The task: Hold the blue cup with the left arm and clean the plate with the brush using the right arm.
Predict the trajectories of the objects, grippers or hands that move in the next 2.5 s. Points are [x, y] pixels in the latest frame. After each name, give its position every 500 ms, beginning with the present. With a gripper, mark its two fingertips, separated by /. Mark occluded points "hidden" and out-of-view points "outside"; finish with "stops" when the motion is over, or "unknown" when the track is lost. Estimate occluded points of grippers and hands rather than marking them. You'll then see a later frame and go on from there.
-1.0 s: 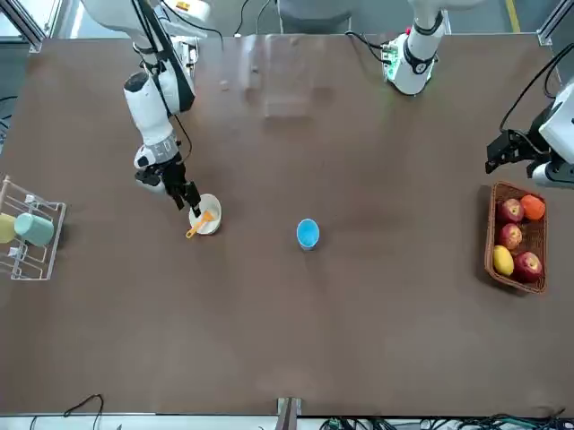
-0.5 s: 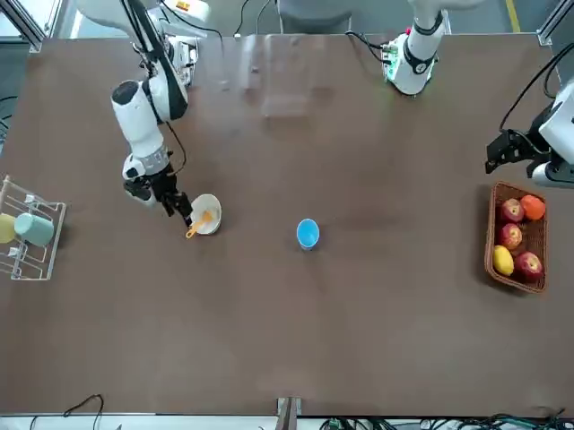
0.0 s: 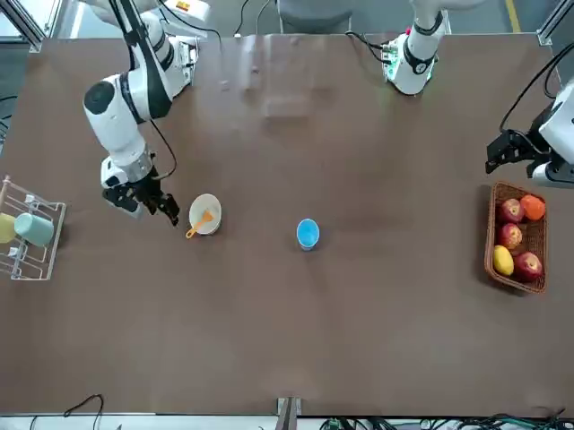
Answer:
left gripper: [175, 225]/[152, 214] [143, 213]/[115, 204] [110, 200]/[77, 194] [78, 188]/[39, 184] [56, 180]/[15, 175] [44, 175]/[3, 168]
right gripper: [488, 173]/[530, 177] [490, 176]/[532, 180] [491, 178]/[534, 182] [493, 181]/[536, 185] stops

